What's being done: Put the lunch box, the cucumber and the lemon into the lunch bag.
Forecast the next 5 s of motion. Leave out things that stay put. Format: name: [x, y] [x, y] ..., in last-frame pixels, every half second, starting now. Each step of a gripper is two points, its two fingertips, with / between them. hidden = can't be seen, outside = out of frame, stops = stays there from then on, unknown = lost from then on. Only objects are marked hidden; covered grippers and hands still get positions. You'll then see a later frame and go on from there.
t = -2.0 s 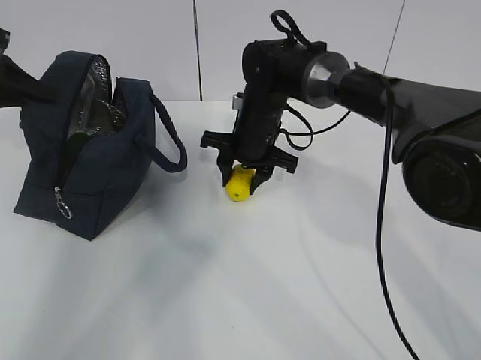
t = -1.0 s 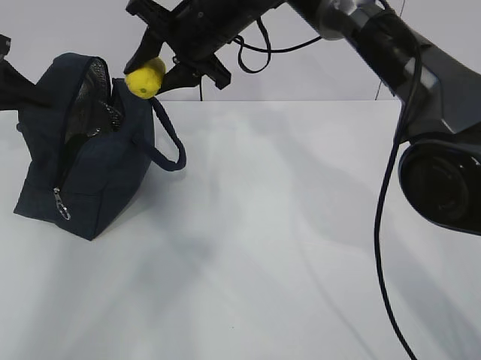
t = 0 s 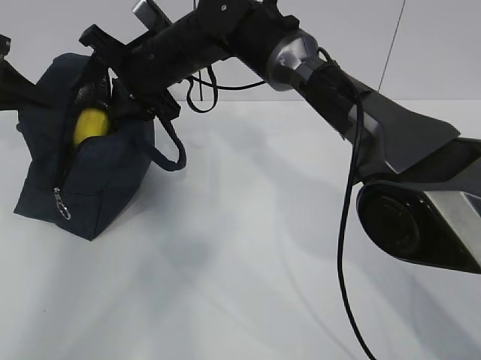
yellow lemon: [92, 126] [82, 142] [85, 141] [87, 140] [86, 140] [86, 140] [87, 140] [87, 140] [109, 137] [141, 131] [168, 126]
navy zippered lunch bag: [87, 148] [87, 148] [89, 148] [90, 148] [89, 148] [89, 148] [89, 148] [90, 148] [112, 144] [140, 133] [160, 120]
robot's left gripper: [48, 103]/[48, 103] [48, 104]/[48, 104] [48, 104]/[48, 104] [48, 104]/[48, 104] [48, 105]/[48, 104] [48, 105]/[49, 105] [49, 105]/[49, 105] [49, 106]/[49, 106] [83, 108]/[84, 108] [121, 95]/[121, 95] [139, 86]/[139, 86]
robot's right gripper: [80, 86]/[112, 111] [78, 82]/[114, 103] [123, 97]/[159, 109] [126, 79]/[163, 91] [131, 95]/[167, 105] [137, 119]/[171, 127] [139, 122]/[168, 129] [150, 126]/[153, 126] [159, 119]/[160, 119] [177, 89]/[177, 89] [197, 76]/[197, 76]

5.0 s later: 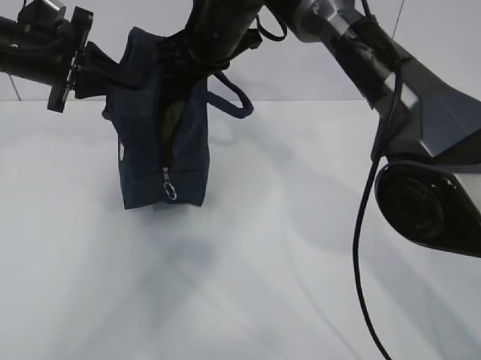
yellow lemon: [168, 126] [170, 124] [172, 114] hidden [208, 117] [228, 151] [218, 166] [221, 159] [224, 152] hidden hidden
navy zippered lunch bag: [160, 120] [162, 117] [171, 97] [175, 85] [201, 117] [222, 147] [216, 164] [216, 162] [216, 160] [219, 160] [222, 160]
robot's left gripper: [139, 86]/[139, 86] [139, 85]/[139, 85] [143, 73]/[143, 72] [146, 58]/[147, 58] [179, 75]/[179, 74] [204, 97]/[204, 96] [195, 117]/[195, 116] [198, 129]/[199, 128] [198, 130]/[199, 130] [197, 131]/[199, 128] [192, 128]/[205, 110]
robot's right gripper: [195, 77]/[195, 77] [201, 72]/[201, 72] [199, 42]/[199, 42] [197, 25]/[197, 25] [228, 62]/[228, 62] [257, 98]/[257, 98] [259, 121]/[259, 121] [248, 108]/[248, 108] [241, 114]/[241, 114] [237, 117]/[241, 115] [229, 112]/[254, 103]

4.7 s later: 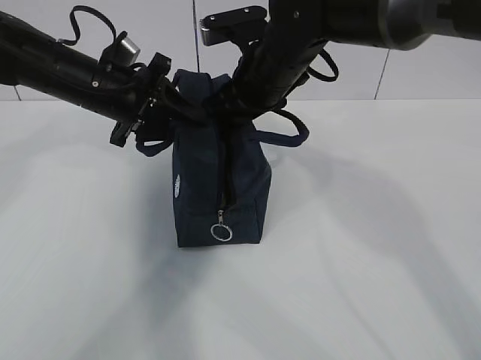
robot's left gripper: [194, 136]/[204, 122] [193, 120]/[206, 102] [156, 119]/[171, 102] [119, 120]/[134, 109] [97, 90]/[114, 79] [94, 85]/[110, 73] [93, 85]/[110, 74] stops
robot's right gripper: [230, 123]/[249, 115] [231, 102]/[257, 93] [240, 102]/[267, 93] [248, 63]/[277, 53] [280, 35]/[309, 25] [320, 101]/[348, 87] [314, 157]/[340, 143] [286, 153]/[309, 140] [278, 179]/[298, 166] [269, 219]/[287, 207] [270, 229]/[287, 216]

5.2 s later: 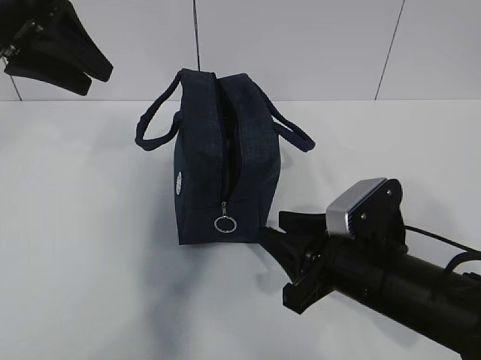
robot's right gripper: [264, 235]/[282, 221] [246, 241]/[263, 226] [242, 240]/[258, 226] [235, 235]/[250, 222] [232, 238]/[248, 225] [219, 238]/[234, 225] [212, 234]/[227, 221] [209, 237]/[224, 224] [210, 231]/[225, 218] [210, 237]/[224, 225] [210, 232]/[221, 222]

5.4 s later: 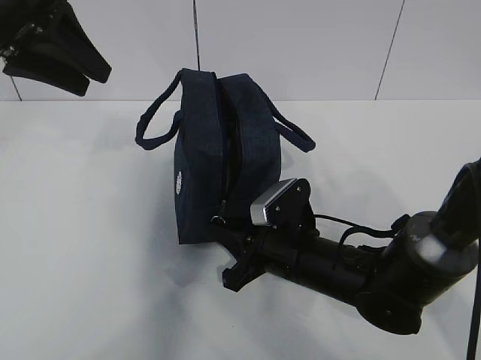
navy zippered lunch bag: [225, 158] [226, 158] [227, 155] [227, 153] [227, 153] [224, 152] [222, 150] [223, 146] [225, 142] stops
robot's left gripper: [88, 88]/[106, 77] [91, 103]/[110, 96] [110, 124]/[129, 124] [108, 127]/[127, 127] [105, 147]/[124, 147] [106, 147]/[125, 147] [107, 147]/[125, 147] [121, 124]/[137, 126] [159, 122]/[176, 123] [183, 124]/[201, 126] [194, 131]/[195, 132]
robot's right gripper: [214, 228]/[216, 226] [222, 228]/[222, 228] [226, 211]/[226, 211] [229, 191]/[229, 191] [235, 174]/[235, 174] [222, 126]/[222, 126] [218, 87]/[218, 87] [225, 66]/[225, 66] [232, 60]/[232, 60] [234, 64]/[234, 64] [235, 64]/[235, 64]

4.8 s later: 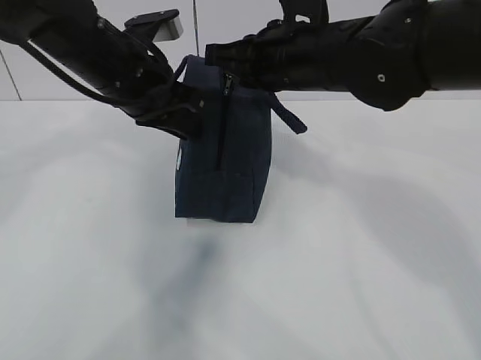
navy zippered lunch bag: [223, 140] [222, 139] [221, 138] [220, 137] [220, 139] [218, 145] [215, 151] [213, 155] stops
robot's left gripper: [193, 133]/[199, 133] [192, 134]/[192, 134] [191, 136]/[191, 137] [192, 134]/[192, 134] [190, 136]/[190, 136] [184, 152]/[184, 152] [175, 157]/[176, 157] [177, 160]/[179, 160] [173, 124]/[192, 122] [185, 88]/[204, 86] [198, 102]/[207, 101]
robot's right gripper: [235, 64]/[235, 64] [231, 53]/[231, 53] [234, 39]/[234, 39] [246, 36]/[246, 36] [238, 31]/[238, 31] [240, 38]/[240, 38] [239, 33]/[239, 33] [241, 44]/[241, 44] stops

